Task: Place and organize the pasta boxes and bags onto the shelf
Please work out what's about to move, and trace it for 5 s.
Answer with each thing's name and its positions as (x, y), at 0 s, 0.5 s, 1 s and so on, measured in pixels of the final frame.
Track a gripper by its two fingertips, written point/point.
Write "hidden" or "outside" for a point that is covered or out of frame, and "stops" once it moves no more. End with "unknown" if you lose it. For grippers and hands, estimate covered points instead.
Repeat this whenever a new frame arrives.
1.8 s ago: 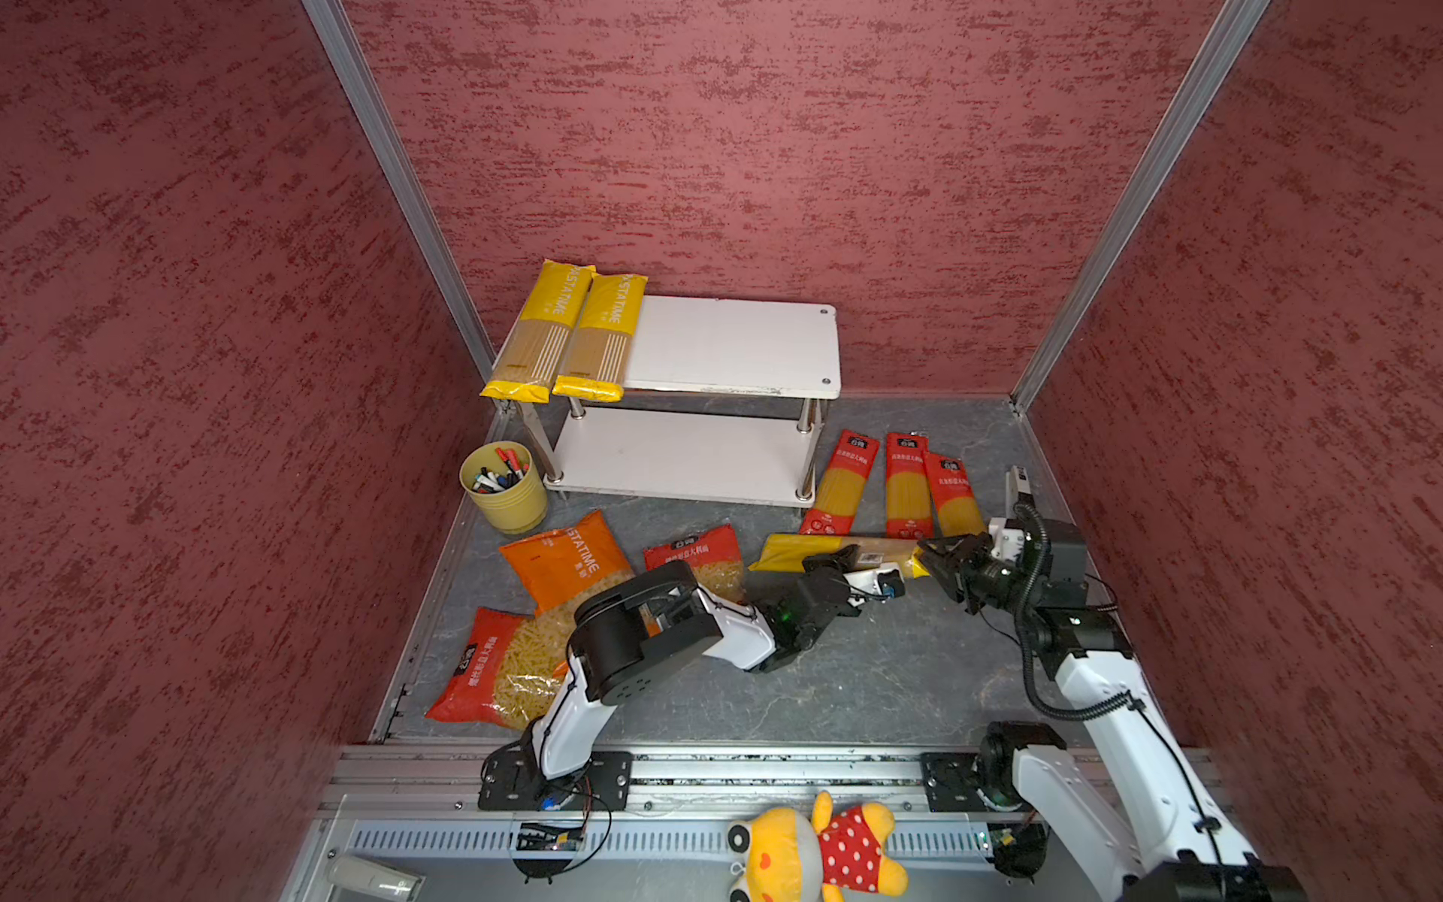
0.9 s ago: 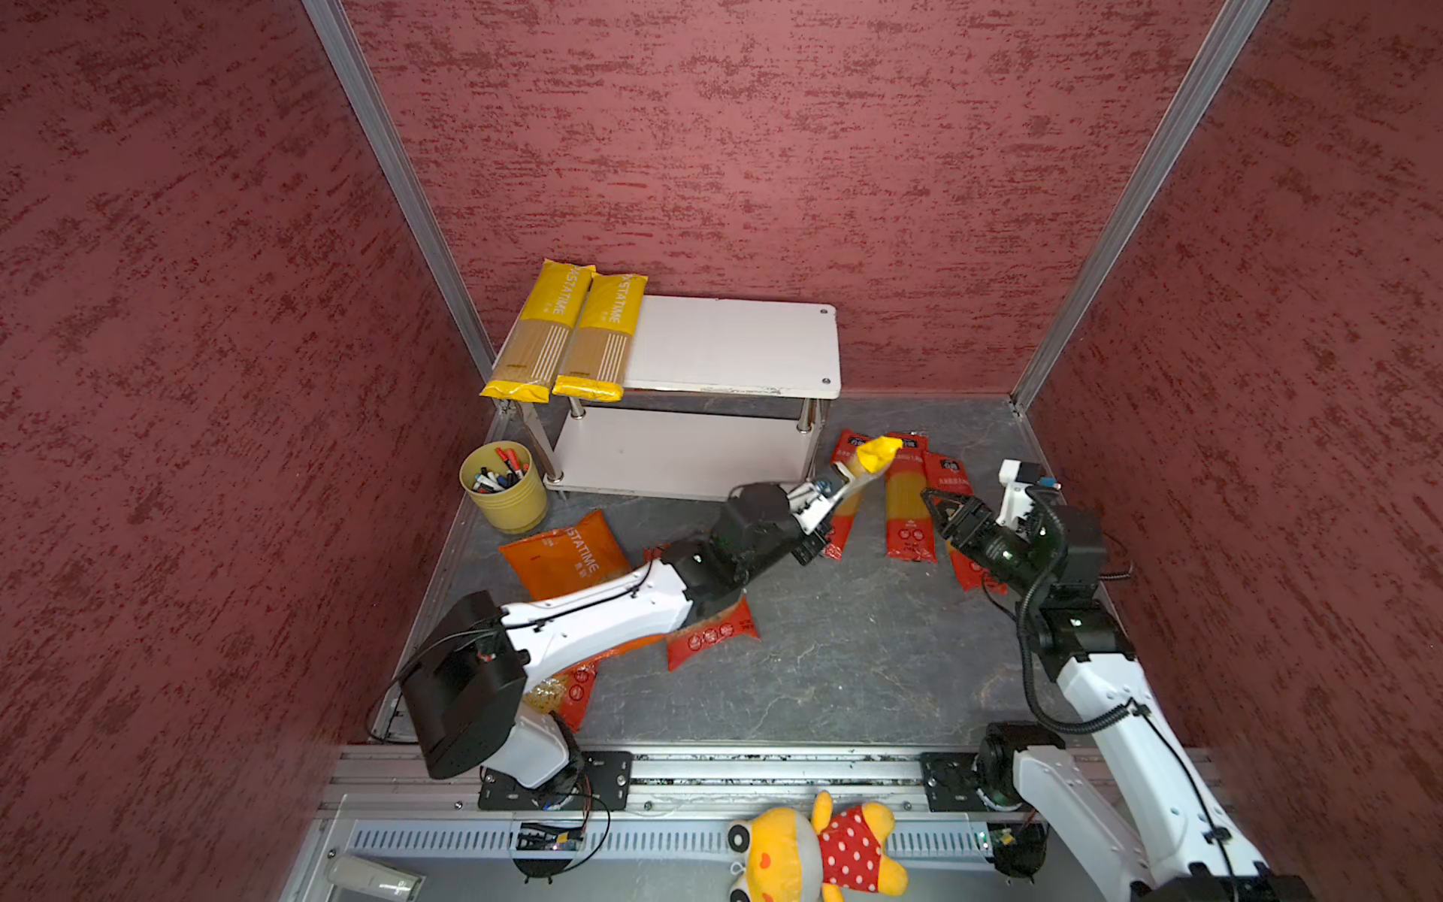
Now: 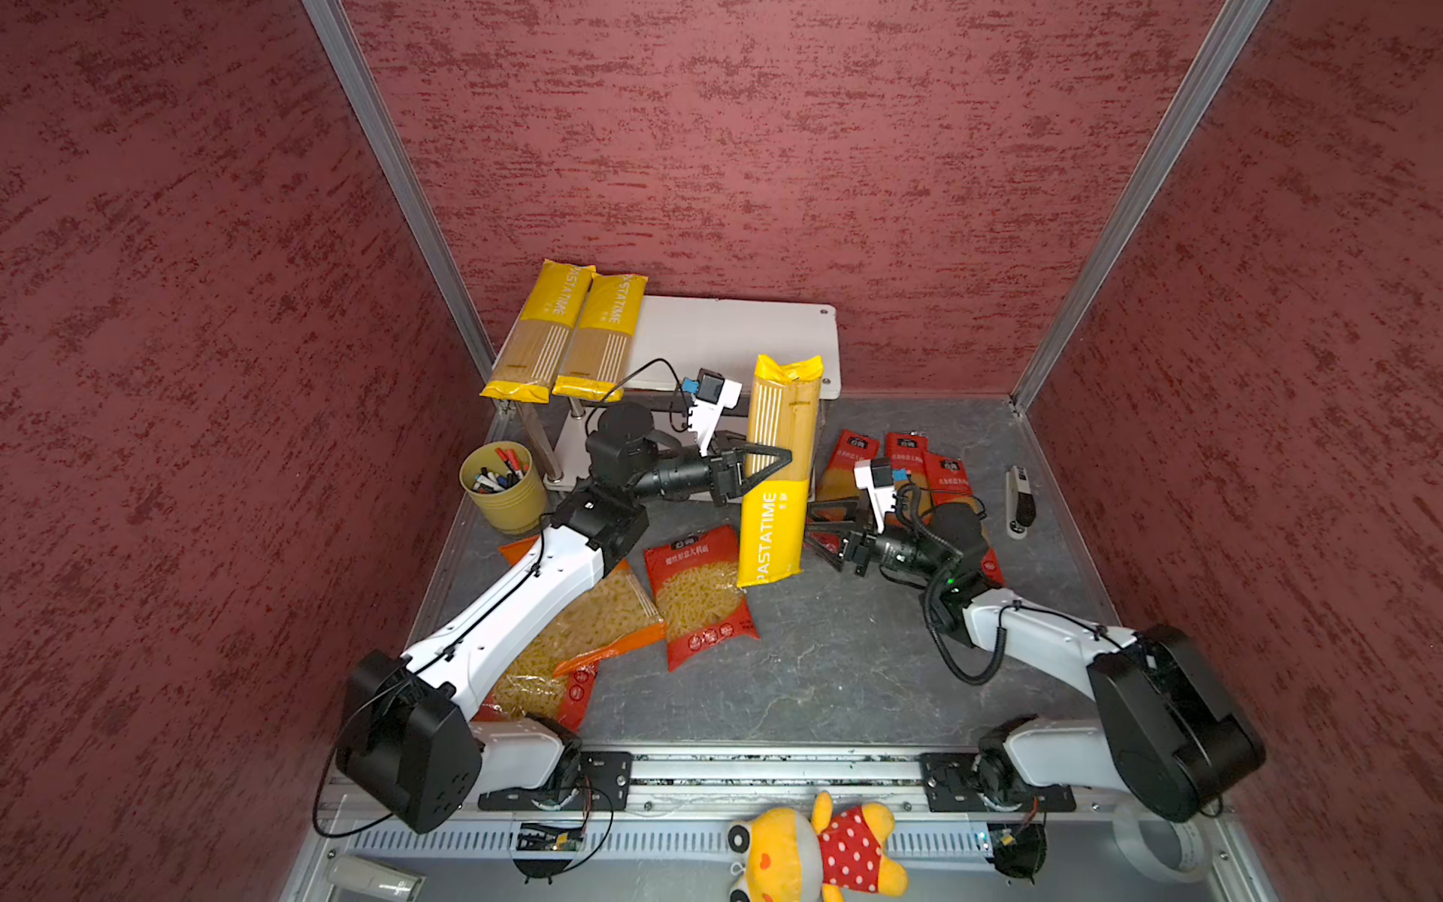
yellow spaghetti bag: (778, 469) (780, 471) (780, 463) (778, 462) (778, 441) (783, 437) (763, 416) (747, 351) (721, 341) stops
robot's left gripper: (786, 450)/(790, 455) (787, 451)/(789, 456) (780, 443)/(783, 449) (786, 433)/(791, 446) (771, 446)/(781, 459) (784, 450)/(788, 453) (765, 426)/(768, 429) (644, 394)/(666, 386) (569, 423)/(593, 399) (632, 452)/(654, 425) (694, 428)/(711, 402)
robot's right gripper: (795, 529)/(801, 510) (789, 533)/(791, 513) (780, 534)/(778, 510) (767, 541)/(765, 534) (763, 518)/(763, 512) (765, 507)/(766, 497) (772, 502)/(771, 499) (747, 425)/(748, 426) (712, 383)/(713, 388) (720, 391)/(724, 404) (768, 426)/(772, 437)

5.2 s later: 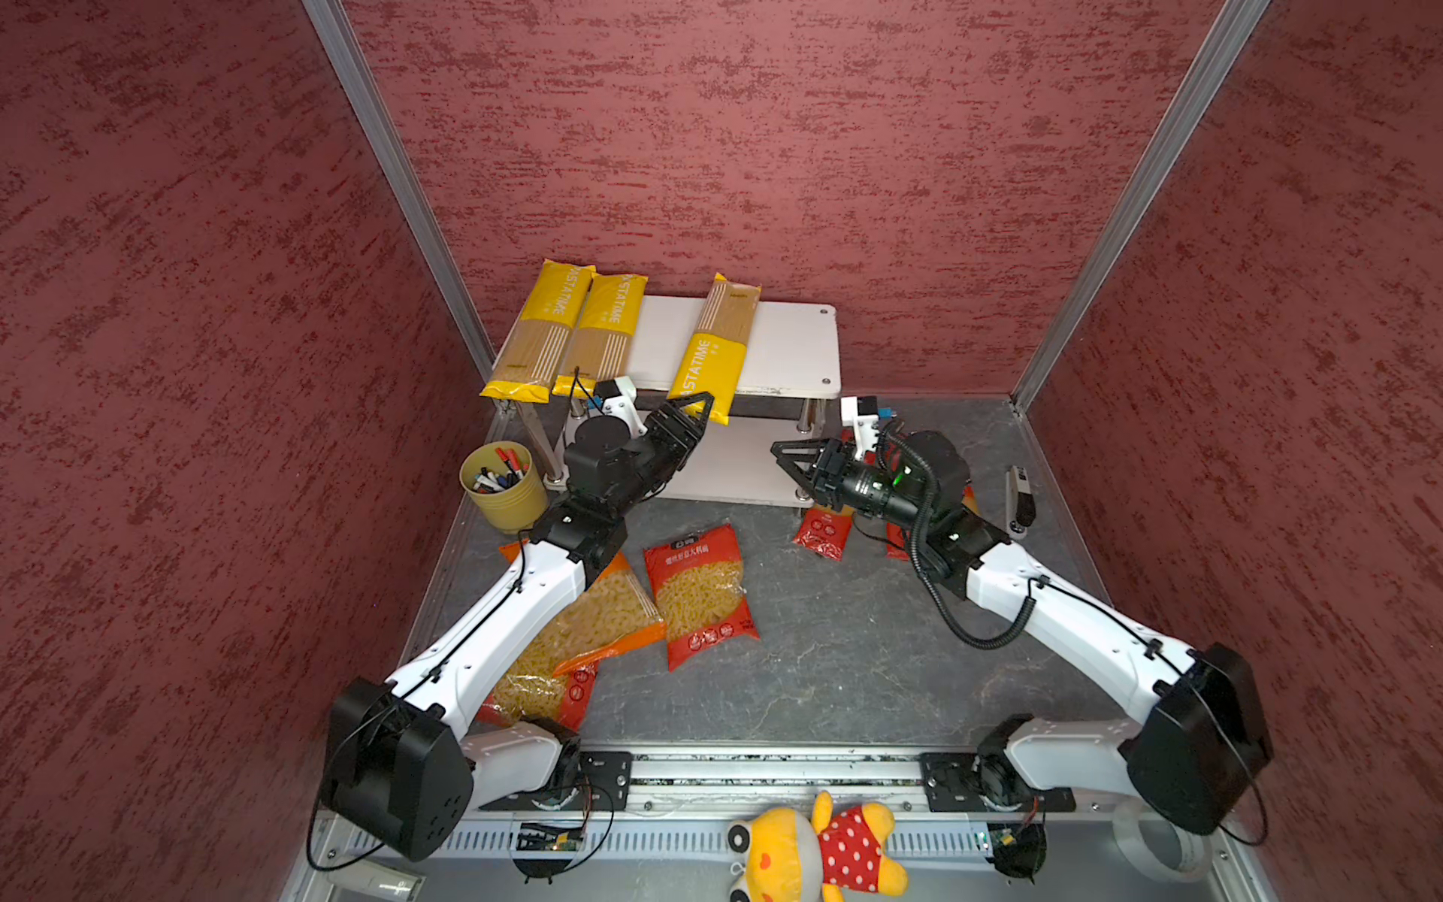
yellow spaghetti bag: (715, 347) (695, 344) (670, 341) (654, 343) stops
red spaghetti bag: (837, 494) (837, 494) (837, 494) (837, 494) (837, 494) (837, 494) (837, 494) (837, 494) (837, 494) (840, 501) (836, 564)
robot's left gripper: (696, 417)/(709, 396) (702, 399)/(705, 392) (663, 392)/(665, 385) (646, 395)/(648, 388) (649, 392)/(653, 380) (628, 435)/(644, 402) (547, 443)/(570, 412) (691, 510)/(731, 514) (763, 561)/(804, 572) (764, 554)/(804, 564) (779, 558)/(818, 566)
robot's right gripper: (775, 446)/(779, 457) (778, 469)/(784, 480) (779, 469)/(785, 480) (779, 471)/(784, 482) (780, 473)/(785, 484) (780, 475)/(785, 486) (787, 490)/(793, 500) (848, 512)/(858, 522) (842, 534)/(852, 547) (835, 529)/(836, 530) (840, 617)/(848, 624)

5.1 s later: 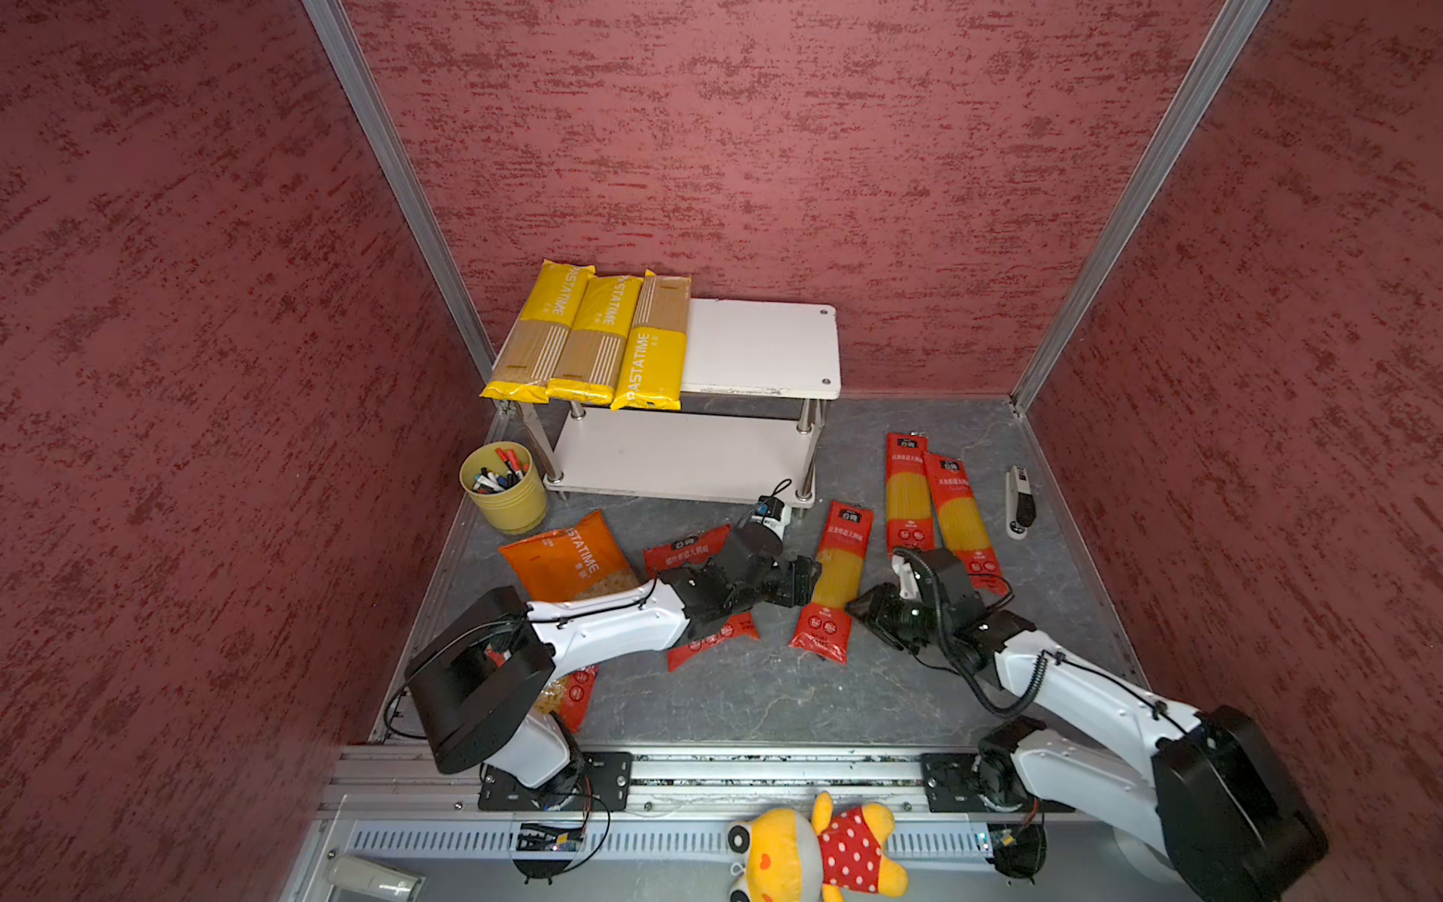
red spaghetti bag: (834, 580) (833, 577) (834, 580) (850, 564) (866, 521) (856, 497) (845, 474) (825, 449) (799, 424) (787, 394) (783, 387)
robot's left gripper: (782, 560)/(819, 568) (796, 590)/(824, 590) (812, 588)/(828, 587) (814, 577)/(838, 579) (811, 539)/(835, 560) (829, 493)/(841, 514) (839, 498)/(843, 512) (836, 496)/(838, 505) (802, 468)/(806, 471) (791, 426)/(795, 427) (791, 426)/(794, 426)
robot's right gripper: (846, 608)/(858, 618) (853, 557)/(865, 570) (844, 552)/(847, 555) (857, 547)/(858, 547) (892, 486)/(894, 485) (881, 444)/(882, 442) (857, 450)/(857, 448) (862, 441)/(862, 435) (859, 451)/(865, 437) (805, 497)/(814, 488) (793, 484)/(794, 479)

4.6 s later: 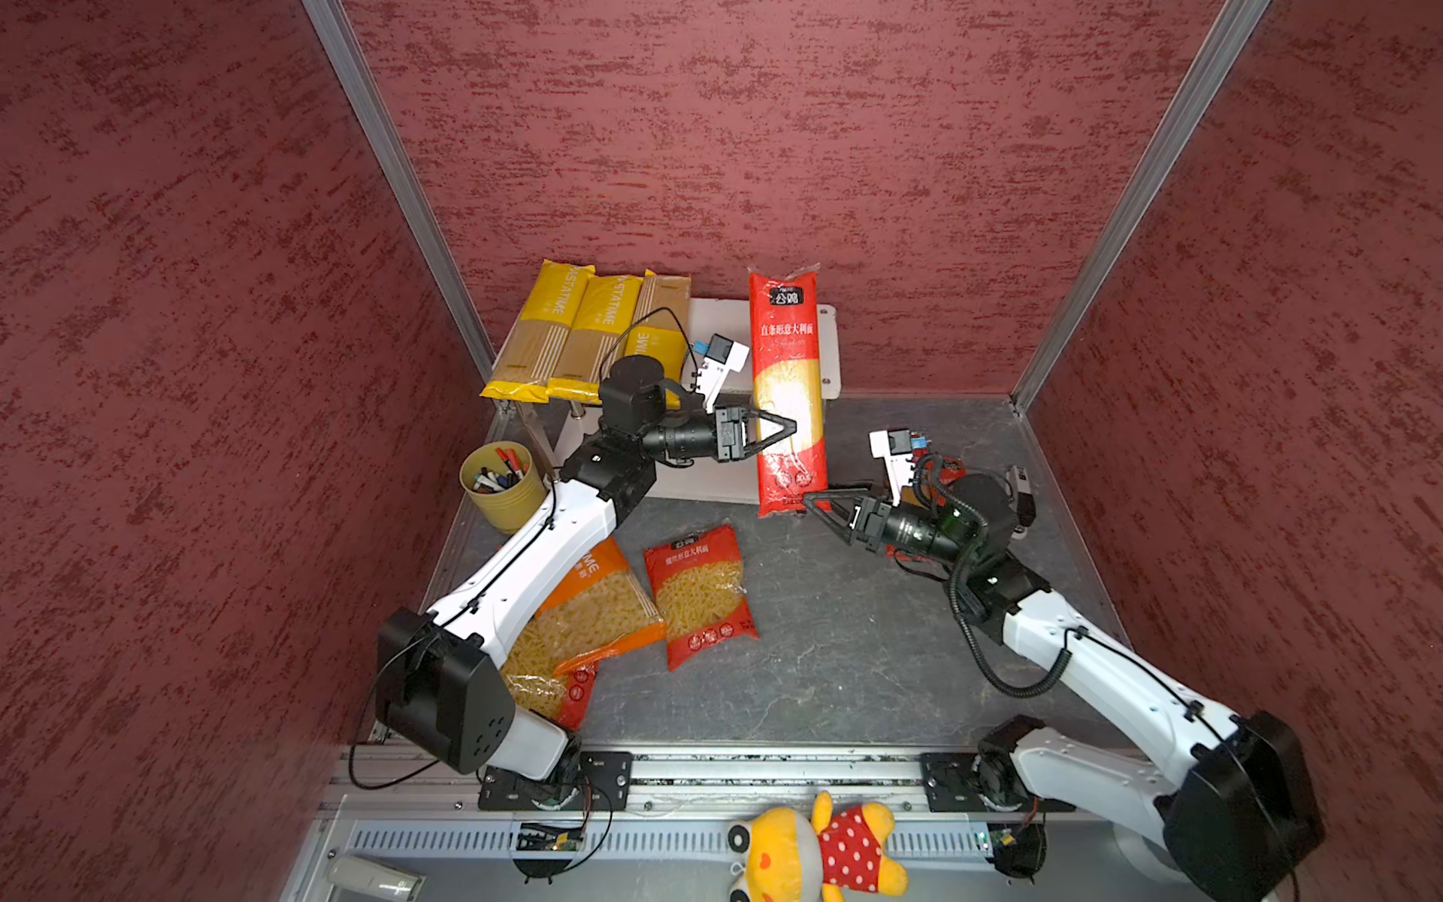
red spaghetti bag: (787, 392) (782, 386) (771, 373) (745, 346) (733, 336) (723, 334) stops
robot's left gripper: (791, 426)/(795, 426) (789, 423)/(793, 423) (718, 382)/(732, 376) (618, 373)/(640, 367) (624, 390)/(645, 383) (627, 394)/(648, 385) (628, 394)/(649, 386) (656, 402)/(681, 399) (800, 492)/(832, 515) (835, 565)/(867, 588) (818, 560)/(850, 577)
robot's right gripper: (803, 497)/(811, 489) (788, 482)/(788, 479) (772, 456)/(772, 456) (741, 390)/(742, 395) (727, 377)/(731, 389) (727, 382)/(728, 386) (716, 381)/(718, 385) (726, 393)/(733, 410) (820, 455)/(830, 466) (887, 512)/(905, 523) (887, 519)/(905, 527)

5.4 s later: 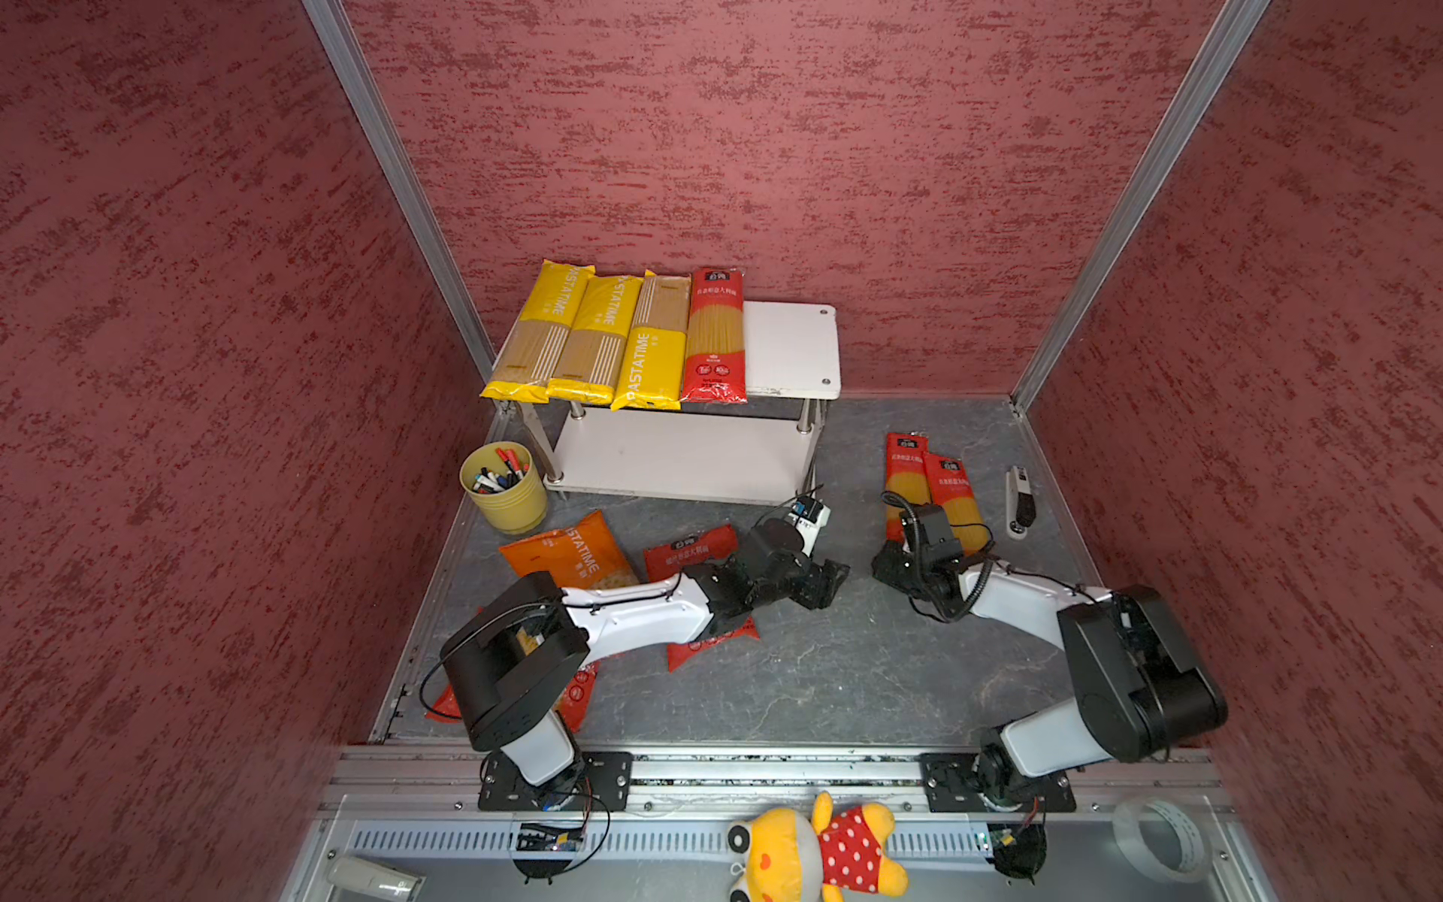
red spaghetti bag: (909, 496) (909, 496) (909, 496) (879, 543) (859, 575) (859, 575) (855, 581) (875, 556) (898, 522) (908, 478) (869, 460)
robot's left gripper: (815, 554)/(847, 571) (822, 556)/(854, 572) (831, 563)/(863, 580) (828, 554)/(860, 570) (828, 563)/(860, 575) (816, 595)/(845, 597) (829, 589)/(844, 589) (835, 573)/(858, 578) (840, 552)/(867, 575) (801, 498)/(831, 525) (827, 498)/(849, 524)
robot's right gripper: (871, 564)/(888, 573) (908, 534)/(928, 547) (909, 531)/(924, 540) (883, 567)/(885, 568) (880, 583)/(899, 595) (866, 550)/(884, 560) (852, 556)/(858, 559) (867, 547)/(869, 548) (900, 503)/(902, 503) (923, 446)/(925, 446) (867, 447)/(867, 446)

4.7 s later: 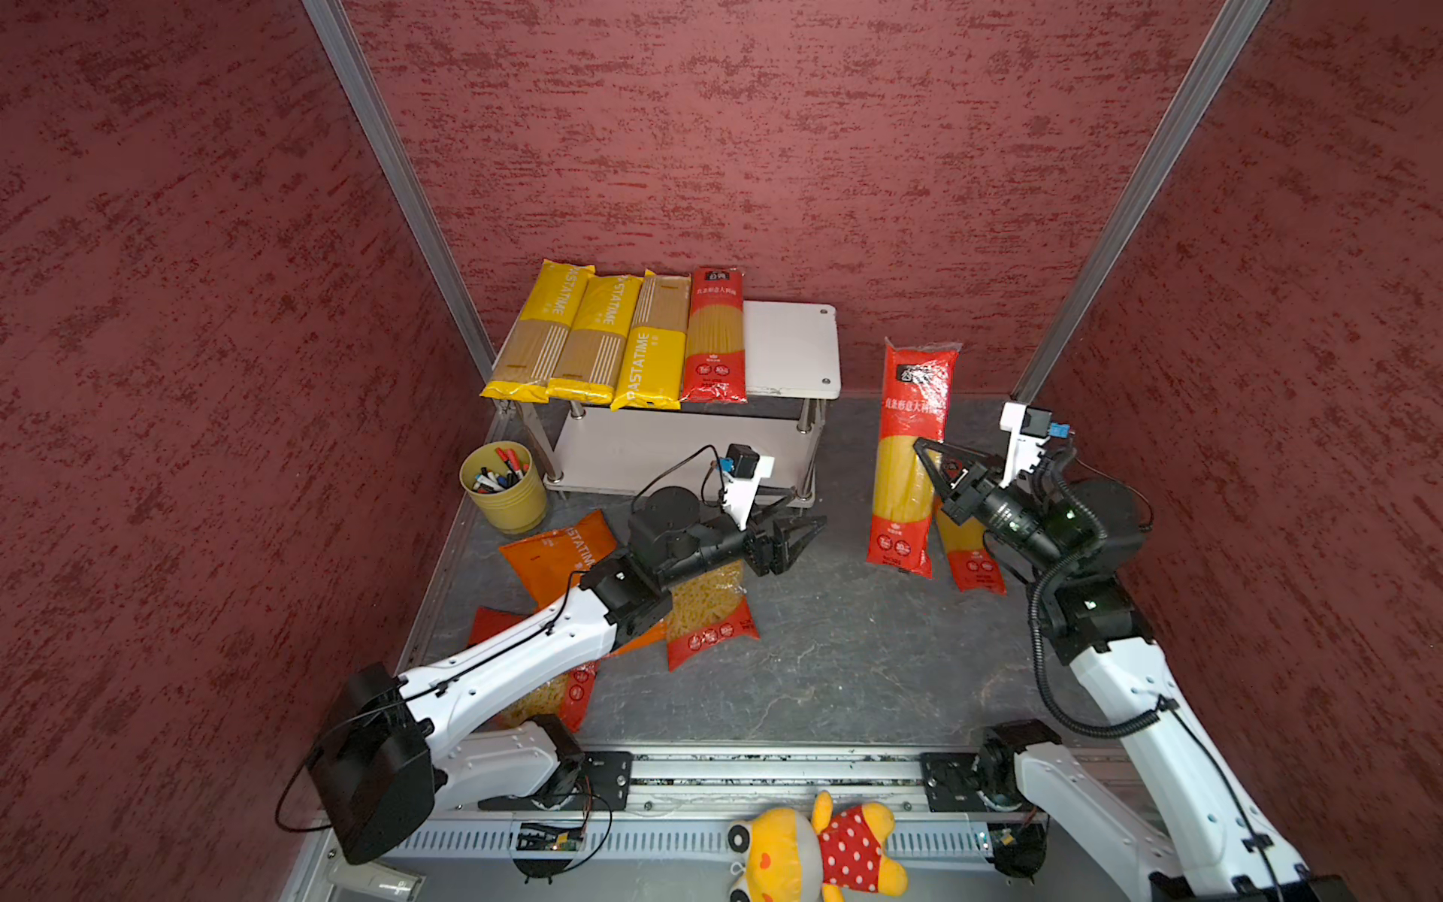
red spaghetti bag: (909, 458) (843, 462) (830, 459) (795, 436) (791, 419) (798, 399) (788, 370) (777, 347) (769, 336) (761, 332) (758, 329)
robot's left gripper: (797, 495)/(825, 521) (840, 493)/(854, 514) (837, 489)/(840, 497) (798, 470)/(802, 473) (796, 447)/(800, 448) (805, 426)/(811, 426) (731, 388)/(750, 382) (664, 395)/(689, 392) (669, 407)/(693, 401) stops
robot's right gripper: (914, 442)/(916, 442) (850, 450)/(850, 449) (851, 443)/(853, 436) (837, 497)/(846, 488) (807, 515)/(810, 511) (808, 493)/(808, 492) (792, 438)/(792, 440) (775, 394)/(775, 399) (763, 380)/(763, 385) (755, 376)/(755, 382) (747, 376)/(747, 381)

